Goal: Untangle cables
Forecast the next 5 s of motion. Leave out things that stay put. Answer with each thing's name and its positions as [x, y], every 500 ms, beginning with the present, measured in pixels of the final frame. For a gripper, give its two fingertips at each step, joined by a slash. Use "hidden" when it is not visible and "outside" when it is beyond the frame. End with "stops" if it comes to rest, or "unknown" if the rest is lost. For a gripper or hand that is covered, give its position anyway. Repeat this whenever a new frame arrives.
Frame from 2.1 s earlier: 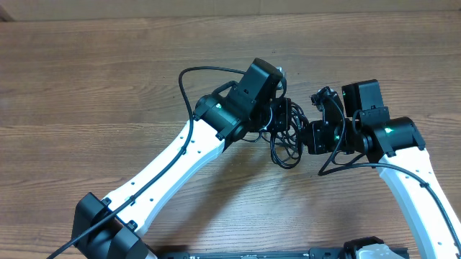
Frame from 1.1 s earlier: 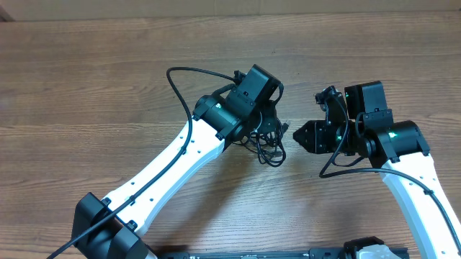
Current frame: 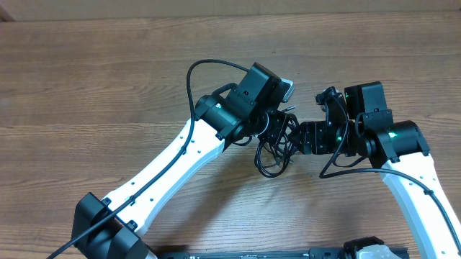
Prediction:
robot's left gripper: [283, 128]/[283, 128] [288, 130]/[288, 130] [293, 134]/[293, 134] [302, 132]/[302, 133] [304, 134]/[304, 134] [305, 136]/[305, 136] [270, 118]/[298, 129] [255, 116]/[291, 125] [236, 116]/[274, 116] [244, 105]/[280, 119] [258, 116]/[282, 143]
robot's right gripper: [291, 137]/[313, 135] [292, 141]/[313, 136] [293, 142]/[312, 138] [301, 141]/[307, 139] [302, 139]/[307, 138] [304, 137]/[304, 137] [304, 136]/[304, 136] [307, 136]/[307, 136] [308, 135]/[308, 135] [308, 137]/[308, 137] [296, 132]/[297, 132]

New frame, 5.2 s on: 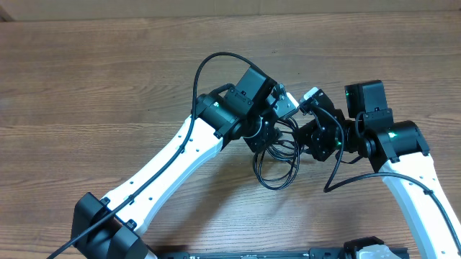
tangled black cables: [279, 150] [278, 149] [277, 149] [275, 142] [272, 125] [270, 104] [248, 89] [234, 101] [229, 106] [226, 106] [225, 106]
robot's left gripper: [266, 126]/[274, 138] [264, 129]/[269, 135] [267, 129]/[268, 130] [272, 116]/[272, 116] [263, 87]/[263, 87] [242, 74]/[242, 74] [235, 71]/[235, 71] [230, 73]/[239, 68] [200, 108]/[230, 101] [172, 93]/[205, 80] [181, 106]/[211, 97]
robot's right gripper: [296, 134]/[296, 134] [293, 133]/[293, 132] [289, 131]/[289, 131] [288, 130]/[289, 130] [290, 137]/[290, 137] [290, 140]/[290, 140] [289, 139]/[289, 139] [287, 134]/[289, 132] [283, 137]/[293, 129] stops

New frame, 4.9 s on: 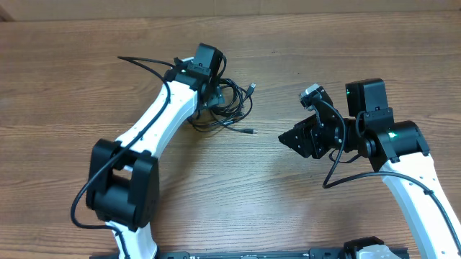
robot's left gripper: [180, 106]/[210, 96] [183, 110]/[213, 101] [176, 109]/[206, 98] [180, 106]/[210, 95] [179, 106]/[210, 97] [181, 112]/[211, 103] [184, 113]/[211, 105] [187, 115]/[215, 105] [182, 112]/[212, 102] [179, 111]/[209, 102] [178, 111]/[208, 102]

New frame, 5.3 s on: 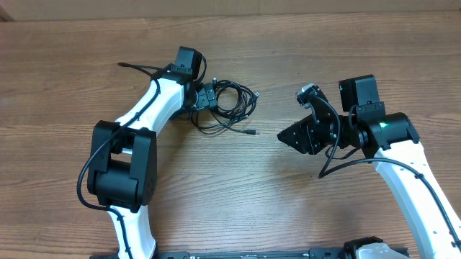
tangled black cables: [228, 106] [228, 106] [228, 106] [228, 107] [226, 110] [224, 112] [222, 113] [221, 113] [215, 109] [192, 88] [211, 100]
robot's left gripper: [179, 110]/[209, 100] [177, 112]/[207, 103] [176, 112]/[206, 103] [180, 113]/[210, 106] [180, 119]/[205, 113] [184, 120]/[199, 117] [191, 119]/[194, 118] [192, 119]/[193, 119] [188, 111]/[188, 111] [173, 79]/[173, 79] [196, 84]/[196, 84]
robot's right gripper: [281, 136]/[291, 129] [281, 136]/[291, 129] [280, 136]/[290, 129] [279, 137]/[289, 130] [279, 137]/[289, 130] [279, 139]/[289, 132] [279, 139]/[289, 132] [279, 139]/[289, 133] [279, 140]/[289, 133] [279, 140]/[289, 133] [274, 127]/[284, 118]

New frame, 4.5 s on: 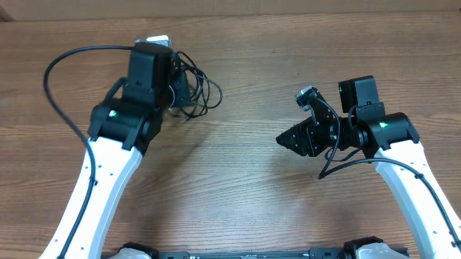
tangled black cables: [192, 88] [211, 100] [235, 110] [243, 120] [259, 129] [262, 125] [261, 127] [260, 133] [257, 139] [256, 141] [256, 144]
robot's left gripper: [173, 79]/[173, 79] [196, 84]/[196, 84] [223, 91]/[223, 91] [235, 98]/[235, 98] [256, 105]/[256, 105] [236, 93]/[251, 107] [227, 86]/[255, 113] [226, 94]/[247, 131] [234, 89]/[248, 128] [250, 88]/[259, 129] [262, 112]/[262, 112]
robot's right gripper: [279, 140]/[289, 133] [274, 127]/[284, 118] [270, 119]/[282, 106] [265, 116]/[285, 93] [271, 106]/[279, 96] [273, 110]/[273, 110] [266, 117]/[266, 117] [265, 121]/[265, 121] [264, 130]/[264, 130] stops

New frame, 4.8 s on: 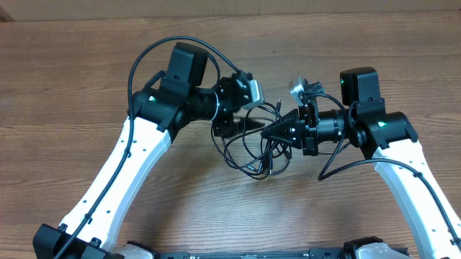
tangled black cables: [256, 142] [255, 147] [253, 141] [243, 130] [232, 120] [216, 112] [174, 112] [161, 108] [194, 106] [208, 104] [207, 103]
robot's left gripper: [258, 100]/[262, 124] [262, 112]/[262, 112] [259, 103]/[259, 103] [225, 69]/[226, 69] [209, 64]/[210, 64] [210, 69]/[210, 69] [157, 64]/[157, 63] [126, 40]/[127, 40] [206, 68]/[231, 74] [195, 67]/[233, 70] [148, 101]/[186, 95]
robot's right gripper: [263, 133]/[263, 133] [264, 136]/[264, 133] [269, 149]/[277, 137] [275, 154]/[284, 145] [276, 153]/[285, 145] [276, 155]/[286, 147] [277, 156]/[287, 147] [277, 151]/[288, 140] [276, 150]/[289, 138] [275, 151]/[292, 137] [273, 150]/[291, 133]

